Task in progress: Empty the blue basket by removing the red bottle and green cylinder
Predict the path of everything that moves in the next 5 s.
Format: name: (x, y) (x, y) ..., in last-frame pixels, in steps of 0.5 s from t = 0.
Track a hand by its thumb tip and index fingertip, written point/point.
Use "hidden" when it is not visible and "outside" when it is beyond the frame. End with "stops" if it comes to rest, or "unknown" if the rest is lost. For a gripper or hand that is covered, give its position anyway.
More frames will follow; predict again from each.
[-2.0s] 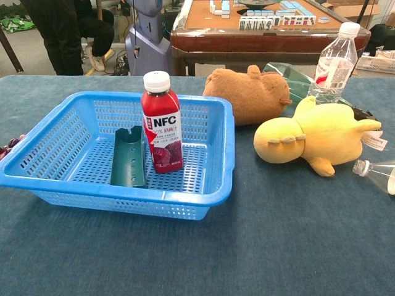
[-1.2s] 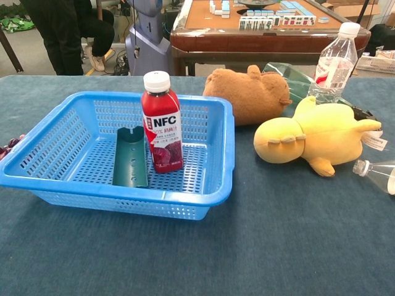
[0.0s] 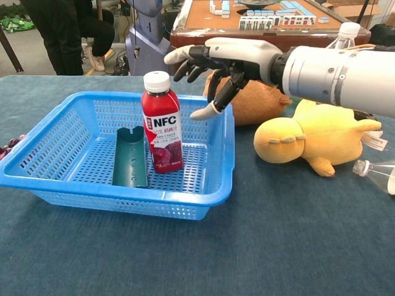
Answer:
red juice bottle: (162, 124) (162, 124) (167, 90) (221, 52) (319, 74) (330, 130) (323, 158) (324, 160) stops
right robot hand: (191, 116)/(165, 60) (170, 132)/(153, 80) (169, 98)/(158, 53) (225, 59)/(209, 18) (327, 81)/(314, 35) (342, 134)/(321, 88) (347, 153)/(307, 112) outside outside outside outside
left robot hand: outside outside outside outside outside outside outside outside outside (64, 141)/(108, 101) (95, 159)/(143, 130)

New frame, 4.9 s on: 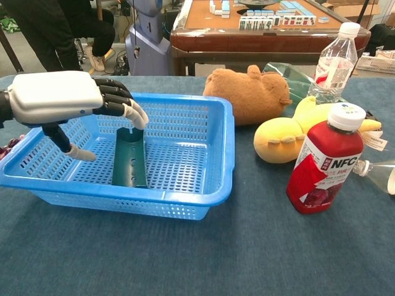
green half-open cylinder: (129, 159) (129, 159) (129, 159) (125, 160) (116, 159) (111, 152) (87, 95) (40, 63) (10, 75) (9, 102) (14, 124)
left robot hand: (95, 158)/(142, 128) (95, 165)/(150, 139) (96, 174)/(154, 152) (104, 180)/(149, 164) (103, 177)/(135, 167) (102, 166)/(129, 155) (81, 117)/(107, 94) (46, 87)/(57, 60) (12, 96)/(20, 66) (8, 113)/(28, 84) (15, 106)/(34, 71)

